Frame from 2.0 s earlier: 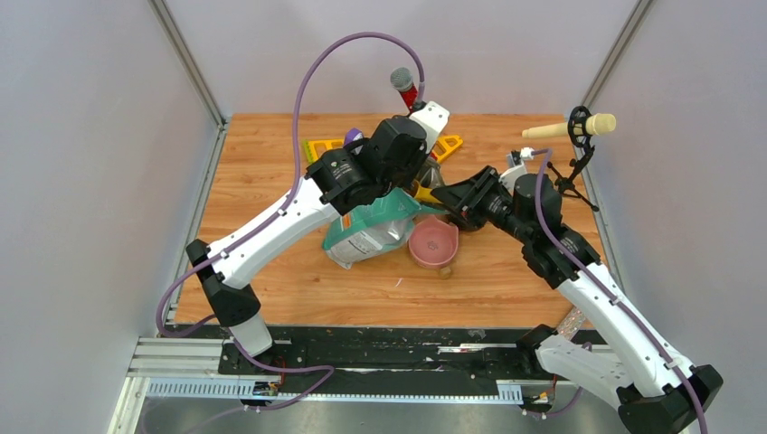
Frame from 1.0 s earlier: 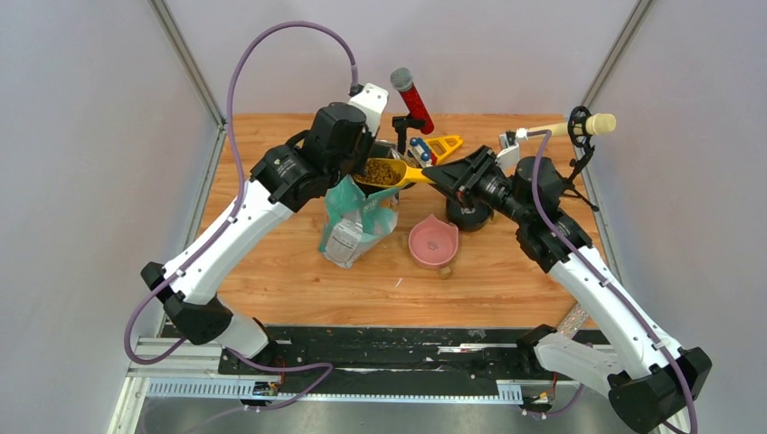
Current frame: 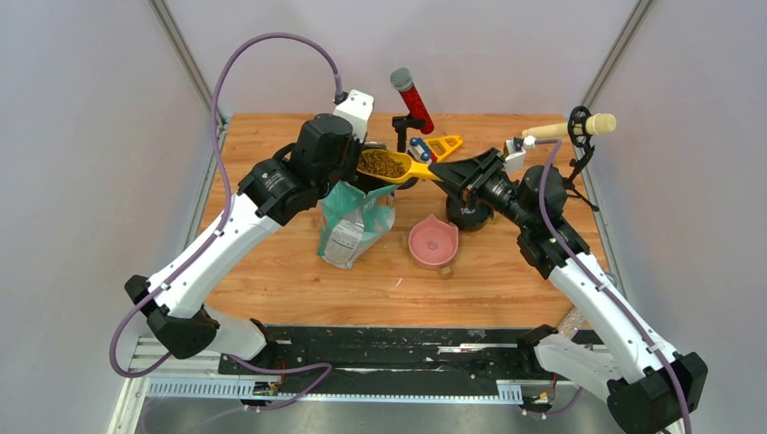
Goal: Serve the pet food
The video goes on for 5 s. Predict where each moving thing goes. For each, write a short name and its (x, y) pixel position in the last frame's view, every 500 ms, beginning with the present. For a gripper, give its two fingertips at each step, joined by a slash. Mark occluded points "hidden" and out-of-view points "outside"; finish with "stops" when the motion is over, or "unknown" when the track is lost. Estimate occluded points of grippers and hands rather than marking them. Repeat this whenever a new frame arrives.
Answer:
yellow scoop: (397, 167) (397, 174) (395, 175) (392, 173) (395, 169) (405, 163) (409, 159) (413, 152) (422, 148) (440, 164) (454, 182)
robot's left gripper: (351, 151)/(351, 151) (350, 153)/(350, 153) (346, 152)/(346, 152) (342, 153)/(342, 153) (338, 155)/(338, 155) (333, 155)/(333, 155) (329, 156)/(329, 156) (326, 158)/(326, 158) (320, 159)/(320, 159) stops
robot's right gripper: (431, 165)/(432, 171) (431, 174)/(431, 181) (430, 174)/(429, 181) (428, 173)/(427, 179) (433, 167)/(432, 174) (443, 162)/(443, 169) (448, 161)/(448, 167) (452, 155)/(452, 160) (461, 150)/(460, 156) (479, 173)/(478, 179) (489, 194)/(488, 200)

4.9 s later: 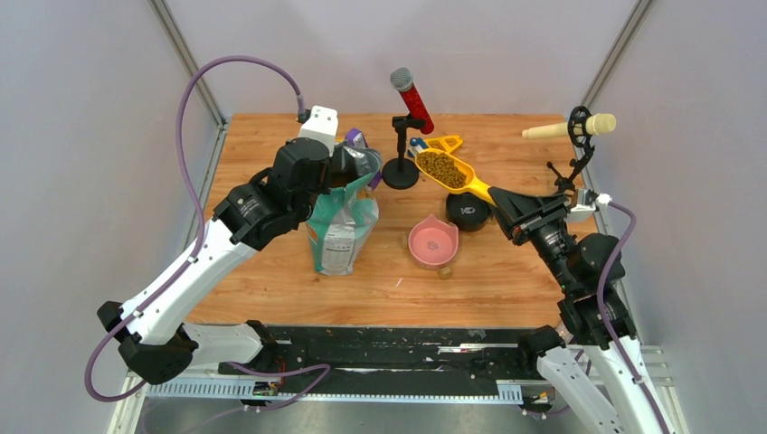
yellow scoop: (453, 175) (457, 200) (458, 227) (461, 241) (463, 249) (463, 247) (460, 246) (459, 216) (433, 165) (393, 170) (388, 176)
robot's left gripper: (317, 162)/(317, 162) (323, 161)/(323, 161) (327, 161)/(327, 161) (330, 164)/(330, 164) (344, 172)/(344, 172) (346, 173)/(346, 173) (347, 174)/(347, 174) (347, 174)/(347, 174) (349, 165)/(349, 165) (349, 163)/(349, 163) (359, 165)/(359, 165)
robot's right gripper: (489, 188)/(488, 194) (488, 211)/(487, 217) (486, 235)/(486, 242) (486, 251)/(487, 259) (486, 249)/(489, 256) (483, 243)/(487, 249) (470, 239)/(477, 244) (481, 220)/(489, 224) (467, 158)/(472, 159) (420, 162)/(425, 163) (393, 162)/(403, 160)

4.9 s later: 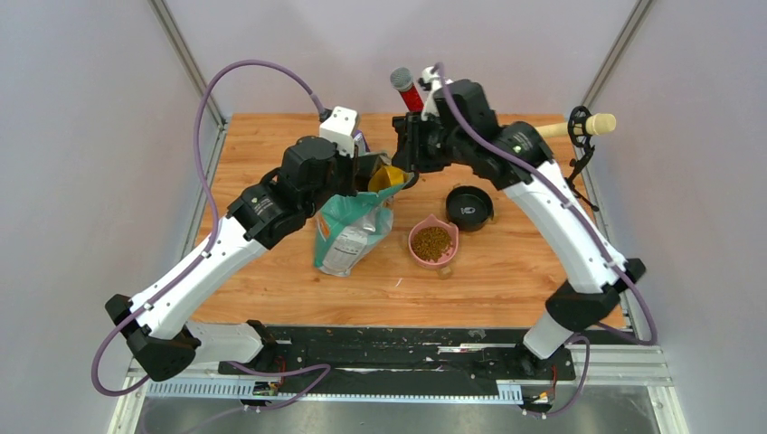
yellow scoop: (388, 176) hidden (380, 194) (397, 192) (405, 189) (407, 189) (406, 188) (409, 187) (415, 187) (423, 186) (428, 185)
robot's left gripper: (358, 165)/(358, 165) (365, 167)/(365, 167) (375, 171)/(375, 171) (372, 168)/(372, 168) stops
robot's right gripper: (398, 160)/(407, 159) (384, 181)/(394, 179) (389, 187)/(395, 190) (420, 186)/(423, 190) (441, 183)/(443, 188) (449, 184)/(449, 189) (445, 185)/(444, 190) (448, 184)/(446, 190) (456, 187)/(455, 192) (463, 187)/(461, 192) (469, 186)/(467, 192)

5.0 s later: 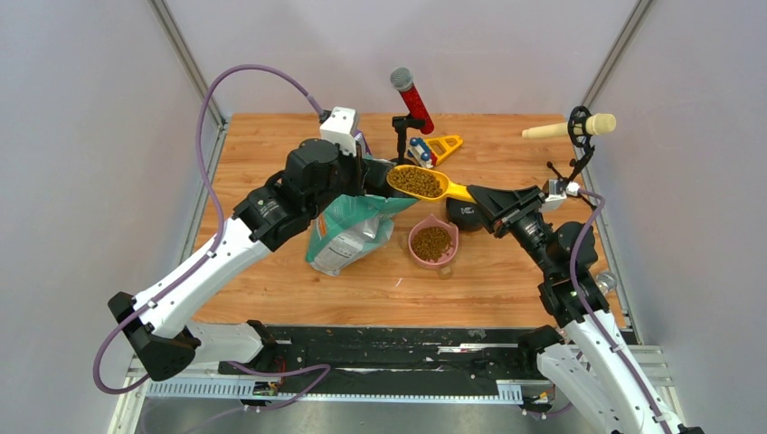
yellow scoop: (428, 185) (428, 189) (430, 189) (431, 189) (438, 182) (455, 169) (475, 165) (489, 177) (497, 194) (496, 212) (497, 219)
robot's right gripper: (469, 186)/(467, 192) (469, 191)/(467, 196) (471, 192)/(469, 196) (473, 192)/(471, 197) (481, 186)/(478, 191) (495, 177)/(493, 182) (515, 176)/(512, 181) (521, 189)/(519, 195) (527, 207)/(526, 213) (525, 220)/(524, 227) (523, 225)/(523, 232)

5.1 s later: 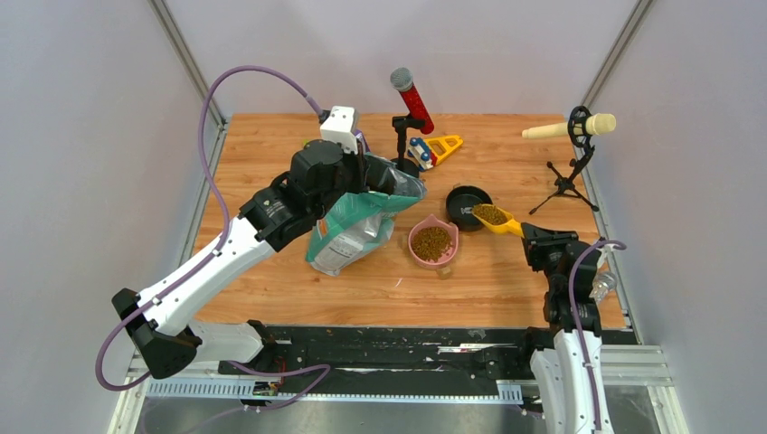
yellow scoop: (497, 221) (499, 215) (500, 214) (501, 211) (502, 210) (497, 206) (507, 198) (470, 171) (421, 184) (400, 186) hidden
robot's right gripper: (523, 225)/(523, 232) (525, 216)/(526, 224) (524, 213)/(526, 220) (525, 209)/(527, 217) (524, 205)/(528, 212) (513, 197)/(518, 204) (520, 189)/(527, 195) (497, 166)/(503, 167) (448, 171)/(452, 169) (412, 175)/(421, 174) (387, 190)/(396, 190)

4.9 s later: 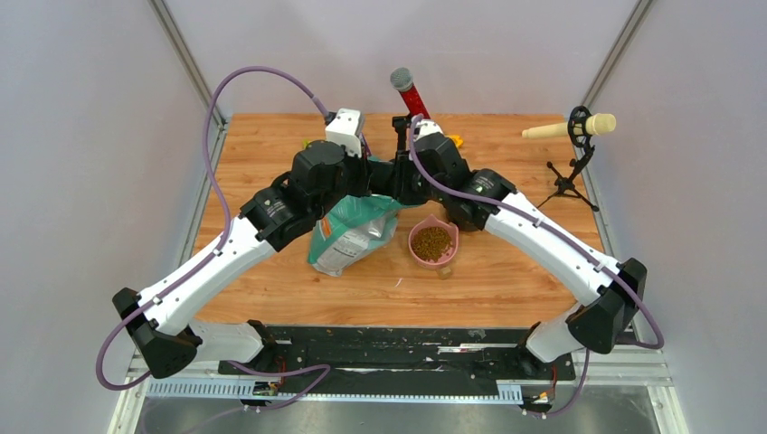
yellow scoop: hidden (394, 194) (410, 193) (415, 187) (418, 186) (403, 188) (393, 194) (407, 205) (418, 197) (427, 191) (431, 191)
robot's left gripper: (371, 165)/(371, 165) (376, 167)/(376, 167) (372, 164)/(372, 164) (366, 163)/(366, 163) (365, 163)/(365, 163) (370, 165)/(370, 165) (381, 170)/(381, 170) (390, 176)/(390, 176) (376, 168)/(376, 168) (369, 165)/(369, 165) (367, 164)/(367, 164)
robot's right gripper: (388, 190)/(396, 189) (412, 188)/(418, 191) (443, 190)/(445, 195) (454, 188)/(453, 194) (457, 183)/(456, 189) (420, 170)/(426, 174) (398, 187)/(403, 192) (435, 197)/(436, 203) (462, 189)/(461, 194) (470, 185)/(468, 191) (472, 189)/(469, 193)

